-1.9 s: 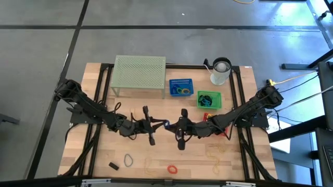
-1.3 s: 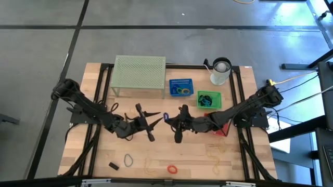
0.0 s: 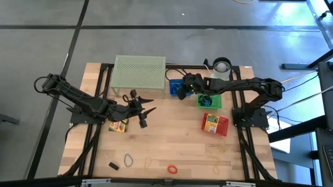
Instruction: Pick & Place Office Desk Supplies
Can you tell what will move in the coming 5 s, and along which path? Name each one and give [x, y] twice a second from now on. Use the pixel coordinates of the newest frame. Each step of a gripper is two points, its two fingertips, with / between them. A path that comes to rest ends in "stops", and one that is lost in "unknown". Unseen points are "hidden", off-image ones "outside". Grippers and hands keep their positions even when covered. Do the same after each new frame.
black hair tie: [114, 166] [114, 166] [114, 166] [114, 166] hidden hidden hidden [153, 140] [161, 129] [166, 118] [166, 113]
robot's left gripper: [154, 101]/[156, 107] [152, 106]/[154, 112] [137, 133]/[138, 139] [114, 158]/[113, 165] [113, 160]/[111, 167] [113, 164]/[112, 165] [116, 162]/[116, 163] [143, 147]/[143, 147] [165, 124]/[165, 124] [166, 115]/[166, 115] [165, 112]/[165, 112]
robot's right gripper: [181, 85]/[182, 84] [179, 86]/[183, 83] [177, 90]/[181, 86] [175, 105]/[177, 100] [175, 108]/[177, 103] [175, 108]/[177, 103] [175, 108]/[177, 103] [175, 108]/[177, 103] [174, 108]/[176, 103] [168, 110]/[170, 105] [168, 117]/[167, 111]

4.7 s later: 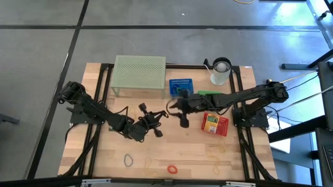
black hair tie: [166, 114] [167, 113] [168, 111] [169, 110] [172, 105] [174, 102] hidden hidden hidden hidden hidden
robot's left gripper: [164, 111]/[165, 112] [165, 111]/[165, 111] [166, 109]/[166, 110] [166, 109]/[166, 110] [165, 107]/[167, 110] [162, 107]/[166, 113] [161, 111]/[165, 117] [161, 111]/[165, 117] [164, 120]/[167, 127] [147, 126]/[149, 132] [129, 128]/[132, 133]
robot's right gripper: [169, 115]/[169, 109] [167, 118]/[166, 112] [167, 116]/[167, 110] [167, 110]/[167, 109] [168, 109]/[168, 108] [185, 94]/[185, 94] [204, 98]/[204, 97] [206, 100]/[207, 99] [203, 102]/[207, 98] [196, 99]/[201, 95] [192, 100]/[197, 95]

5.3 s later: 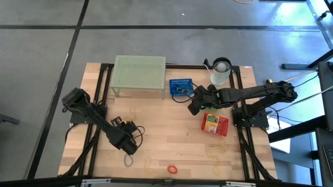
yellow crayon box: [118, 126] [118, 126] [119, 125] [119, 124] [124, 126] [133, 132] [144, 129] [155, 123] [158, 123] [161, 122] [163, 122]
robot's left gripper: [126, 127]/[129, 132] [125, 126]/[129, 130] [125, 128]/[127, 131] [125, 129]/[125, 129] [126, 132]/[126, 132] [136, 137]/[136, 137] [148, 132]/[148, 132] [155, 123]/[155, 123] [157, 120]/[157, 120] [159, 121]/[159, 121] [163, 124]/[163, 124]
robot's right gripper: [192, 100]/[197, 96] [192, 100]/[197, 96] [190, 100]/[195, 96] [189, 101]/[194, 96] [189, 101]/[194, 96] [189, 101]/[194, 96] [180, 113]/[183, 106] [167, 126]/[169, 119] [164, 124]/[166, 117] stops

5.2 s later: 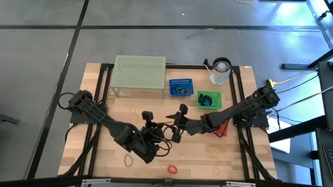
robot's left gripper: [163, 123]/[163, 124] [163, 123]/[163, 123] [163, 124]/[163, 130] [161, 123]/[162, 129] [158, 122]/[159, 128] [158, 122]/[159, 128] [155, 124]/[157, 130] stops
robot's right gripper: [164, 123]/[166, 117] [164, 122]/[165, 121] [164, 124]/[165, 123] [185, 120]/[185, 119] [206, 121]/[206, 120] [205, 120]/[205, 119] [216, 122]/[216, 121] [221, 129]/[222, 128] [221, 129]/[222, 128] [220, 130]/[223, 127] [224, 129]/[228, 123]

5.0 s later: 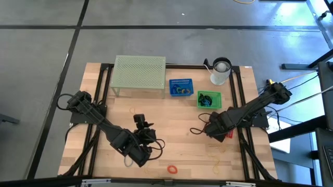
yellow rubber band: [214, 163] [214, 163] [214, 163] hidden hidden hidden hidden [169, 123] [176, 110] [186, 94] hidden
robot's right gripper: [224, 129]/[228, 123] [211, 139]/[215, 135] [213, 163]/[216, 159] [212, 160]/[215, 156] [212, 159]/[213, 157] [206, 157]/[206, 157] [183, 142]/[183, 142] [172, 122]/[172, 122] [182, 106]/[182, 105] [197, 93]/[197, 93] [207, 92]/[207, 92]

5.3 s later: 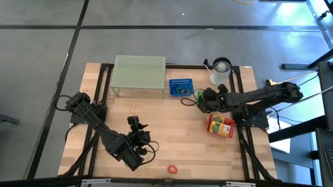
robot's left gripper: [148, 125]/[149, 131] [148, 125]/[149, 131] [148, 125]/[149, 131] [141, 119]/[142, 124] [137, 127]/[136, 132] [139, 129]/[138, 133] [139, 127]/[138, 130] [141, 127]/[141, 127] [147, 128]/[147, 128] [157, 126]/[157, 126] [162, 123]/[162, 123]
robot's right gripper: [206, 93]/[206, 93] [205, 95]/[205, 95] [202, 97]/[207, 93] [193, 94]/[198, 89] [188, 101]/[193, 96] [188, 105]/[192, 99] [188, 104]/[192, 99] [188, 104]/[191, 99] [187, 104]/[191, 99] [187, 104]/[191, 99] [182, 105]/[186, 98]

